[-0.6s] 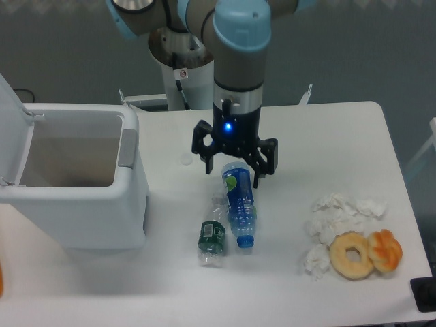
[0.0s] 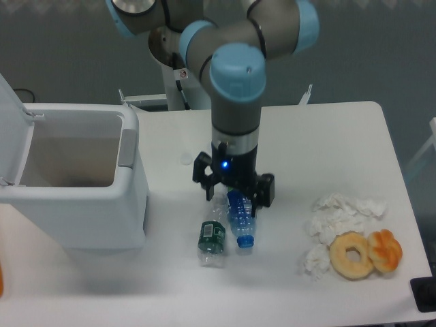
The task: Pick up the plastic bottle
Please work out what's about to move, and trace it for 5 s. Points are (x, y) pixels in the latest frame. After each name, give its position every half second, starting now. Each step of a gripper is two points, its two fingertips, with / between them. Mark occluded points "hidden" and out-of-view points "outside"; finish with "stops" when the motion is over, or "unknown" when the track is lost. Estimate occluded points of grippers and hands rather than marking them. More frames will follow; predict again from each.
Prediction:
blue plastic bottle: (240, 204) (240, 204) (240, 204) (240, 204) (240, 204) (240, 204) (240, 204) (240, 204) (252, 203) (266, 200) (284, 198)
gripper: (252, 215)/(211, 199) (232, 252)/(196, 234) (230, 264)/(194, 249) (228, 260)/(191, 249) (230, 256)/(194, 246) (229, 257)/(193, 247) (232, 257)/(196, 248) (231, 258)/(200, 249) (225, 258)/(201, 251) stops

